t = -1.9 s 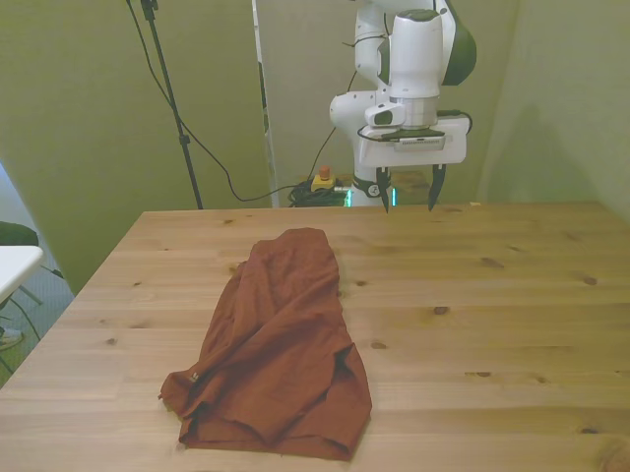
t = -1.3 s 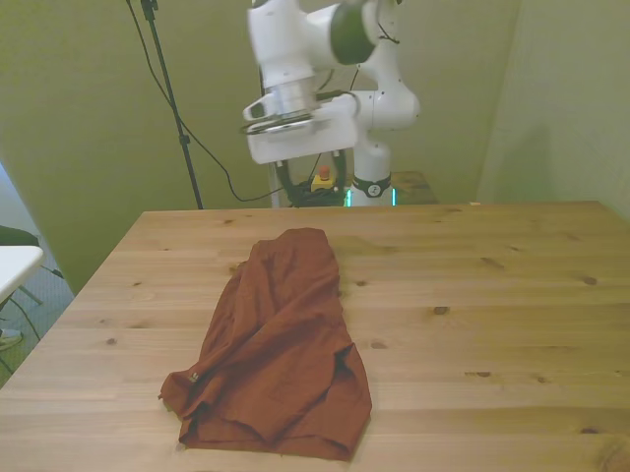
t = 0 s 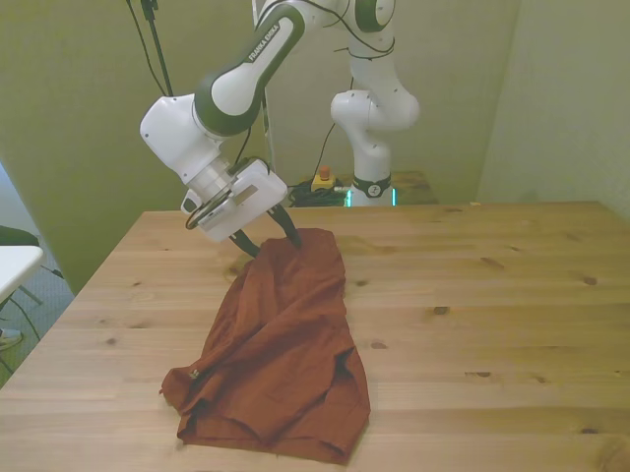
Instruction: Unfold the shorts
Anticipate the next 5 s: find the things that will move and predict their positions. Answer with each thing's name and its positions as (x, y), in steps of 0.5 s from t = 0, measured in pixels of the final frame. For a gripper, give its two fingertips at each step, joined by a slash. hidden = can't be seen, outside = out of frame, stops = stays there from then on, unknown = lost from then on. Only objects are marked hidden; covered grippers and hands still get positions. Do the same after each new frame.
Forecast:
rust-red shorts: (281, 358) (281, 358) (281, 357) (282, 356) (283, 354) (292, 354) (304, 351) (308, 349) stops
gripper: (270, 259)/(297, 244) (274, 256)/(294, 245) (281, 249)/(287, 245) (293, 239)/(293, 239) (322, 227)/(322, 227) (380, 231)/(380, 231) (425, 235)/(425, 235) (415, 234)/(431, 231) (305, 222)/(342, 222) (249, 277)/(286, 278) (246, 300)/(283, 299)

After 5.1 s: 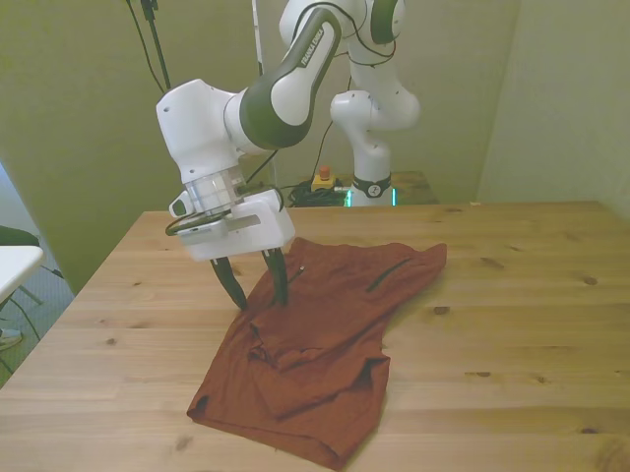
rust-red shorts: (310, 348) (310, 348) (310, 348) (310, 348) (310, 348) (312, 348) (319, 350) (340, 356) (361, 361) (368, 362) (369, 362)
gripper: (245, 304)/(282, 302) (243, 321)/(281, 316) (257, 332)/(285, 327) (266, 335)/(278, 332) (279, 328)/(279, 328) (326, 318)/(326, 318) (404, 360)/(404, 360) (476, 388)/(476, 388) (521, 394)/(521, 394) (548, 401)/(548, 401) (562, 408)/(579, 396)

